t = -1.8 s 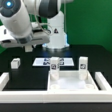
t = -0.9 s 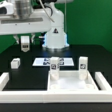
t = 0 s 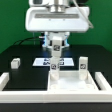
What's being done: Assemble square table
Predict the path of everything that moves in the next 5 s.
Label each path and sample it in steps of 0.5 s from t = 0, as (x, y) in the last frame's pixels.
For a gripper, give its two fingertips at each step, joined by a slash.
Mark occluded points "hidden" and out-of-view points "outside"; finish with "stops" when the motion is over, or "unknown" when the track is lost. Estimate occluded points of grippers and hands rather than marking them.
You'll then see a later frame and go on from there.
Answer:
white tagged table leg: (57, 47) (58, 48) (74, 55) (94, 64) (91, 68) (89, 71) (90, 73) (89, 75) (89, 77) stops
gripper: (55, 46)/(63, 46) (54, 46)/(63, 47) (72, 57)/(81, 57) (90, 61)/(100, 61) (85, 66)/(94, 66) (84, 70)/(93, 70) (86, 70)/(95, 70) (86, 73)/(95, 73) (81, 73)/(100, 73) (80, 73)/(100, 73) (80, 73)/(100, 73)

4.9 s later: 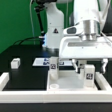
white tagged table leg: (89, 77) (89, 77) (89, 77) (91, 77) (95, 77) (97, 78) (98, 78) (98, 78) (98, 78) (99, 78) (98, 78)
white tagged table leg: (54, 67) (54, 67) (54, 67) (56, 67) (60, 67) (61, 67) stops
white tagged table leg: (83, 66) (83, 66) (83, 66) (85, 66) (88, 66) (90, 67) stops
white square tabletop: (70, 81) (70, 81) (70, 81) (72, 81) (76, 82) (78, 82) stops
gripper: (80, 73)/(100, 73) (76, 72)/(97, 71) (78, 74)/(99, 73) (84, 74)/(93, 74) (86, 73)/(94, 75) (90, 73)/(93, 76) (92, 71)/(99, 77) (90, 70)/(108, 75) (91, 72)/(111, 74) (95, 73)/(104, 74) (95, 72)/(103, 75)

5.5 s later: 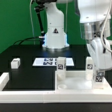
gripper: (99, 72)/(101, 76) (93, 73)/(104, 78) (89, 74)/(107, 77) (89, 75)/(109, 75) (94, 75)/(103, 76) (94, 74)/(101, 77) (97, 74)/(99, 77) (93, 74)/(108, 79) (89, 76)/(110, 77) (91, 76)/(107, 77) (94, 76)/(103, 77)

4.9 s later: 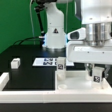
gripper: (94, 76)/(103, 77) (95, 75)/(101, 78) (97, 75)/(98, 78) (97, 75)/(97, 78) (98, 72)/(98, 79) (94, 61)/(96, 67) (94, 62)/(97, 68) (76, 58)/(81, 61) (61, 57)/(72, 58) (45, 58)/(62, 58) (9, 59)/(26, 60)

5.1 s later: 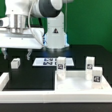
white tagged table leg: (16, 63) (16, 63) (16, 63) (16, 63) (16, 63) (16, 63) (16, 63) (16, 63) (15, 62) (14, 58) (13, 54)
gripper: (7, 59)/(24, 60) (11, 61)/(27, 61) (6, 63)/(20, 62) (9, 63)/(22, 62) (11, 58)/(24, 57) (10, 58)/(23, 57) (8, 63)/(21, 62) (9, 63)/(20, 62) (11, 63)/(17, 62) (11, 63)/(17, 62) (10, 52)/(16, 52)

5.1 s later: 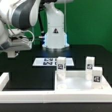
white tagged table leg: (13, 53) (13, 49) (18, 47) (31, 48) (39, 48) (46, 55) (55, 64) (60, 69) (61, 71) (63, 73) (63, 74)
gripper: (10, 53)/(16, 52) (9, 51)/(15, 51) (8, 48)/(15, 48) (26, 48)/(33, 48) (36, 48)/(44, 48) (40, 51)/(48, 51) (53, 63)/(61, 63) (56, 69)/(65, 70) (58, 71)/(67, 72) (59, 71)/(68, 72) (59, 73)/(68, 74)

